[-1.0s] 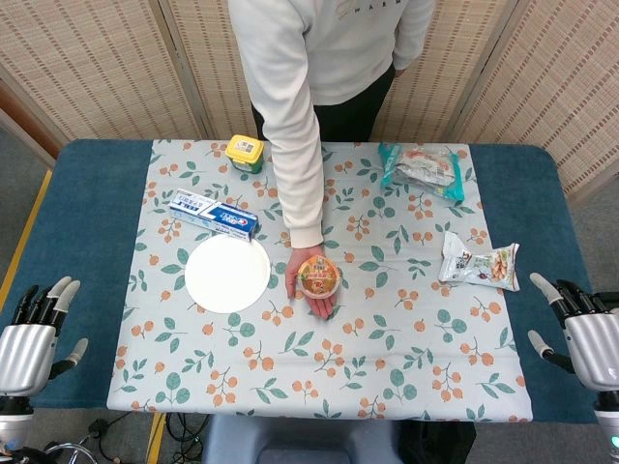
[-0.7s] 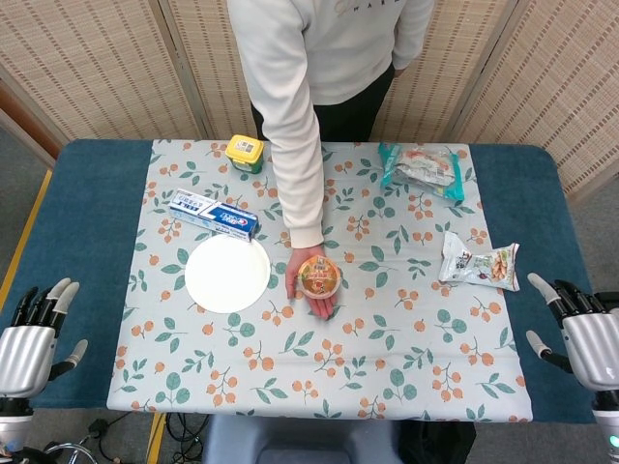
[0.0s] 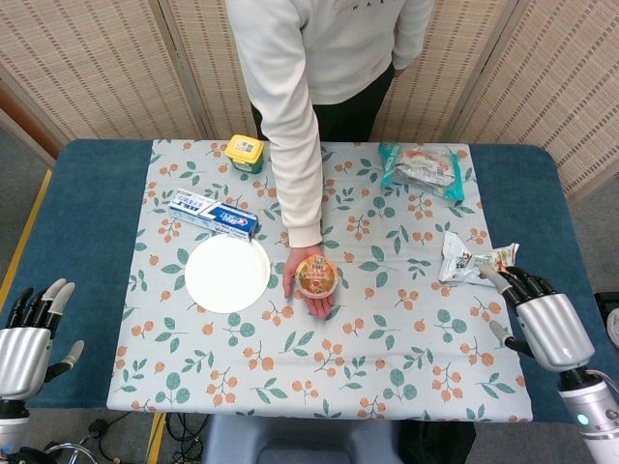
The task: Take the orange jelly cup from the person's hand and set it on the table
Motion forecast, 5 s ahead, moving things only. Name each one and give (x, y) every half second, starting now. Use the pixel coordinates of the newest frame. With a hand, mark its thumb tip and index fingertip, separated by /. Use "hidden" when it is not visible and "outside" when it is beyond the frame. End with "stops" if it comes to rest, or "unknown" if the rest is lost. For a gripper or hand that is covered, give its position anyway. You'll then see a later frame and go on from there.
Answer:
orange jelly cup: (315, 276) (313, 278) (312, 278) (310, 278) (308, 277) (314, 275) (347, 261) (365, 261) (368, 262) stops
left robot hand: (81, 342)/(73, 284) (76, 346)/(67, 288) (69, 349)/(56, 291) (65, 351)/(52, 293) (63, 353)/(49, 295) (60, 355)/(46, 297) (66, 353)/(53, 296) (68, 352)/(56, 295) (68, 352)/(55, 295) (71, 348)/(59, 290) (78, 342)/(67, 285)
right robot hand: (491, 323)/(481, 267) (406, 325)/(372, 264) (348, 314)/(305, 259) (327, 307)/(287, 257) (320, 303)/(285, 259) (321, 297)/(295, 261) (351, 282)/(328, 245) (366, 282)/(347, 246) (373, 282)/(352, 240) (421, 278)/(407, 233) (498, 297)/(493, 252)
person's outstretched hand: (287, 296)/(314, 315) (284, 298)/(310, 316) (283, 298)/(311, 317) (284, 297)/(308, 316) (284, 296)/(307, 315) (283, 295)/(306, 314) (281, 292)/(308, 311) (276, 286)/(303, 303) (272, 279)/(299, 298) (267, 270)/(293, 289) (278, 237)/(293, 241)
person's resting hand: (395, 75)/(397, 78) (395, 74)/(397, 77) (395, 74)/(397, 77) (393, 75)/(395, 78) (393, 75)/(395, 78) (393, 76)/(395, 78) (393, 76)/(395, 79) (394, 78)/(396, 81) (395, 79)/(397, 82) (395, 83)/(397, 86) (395, 94)/(397, 97)

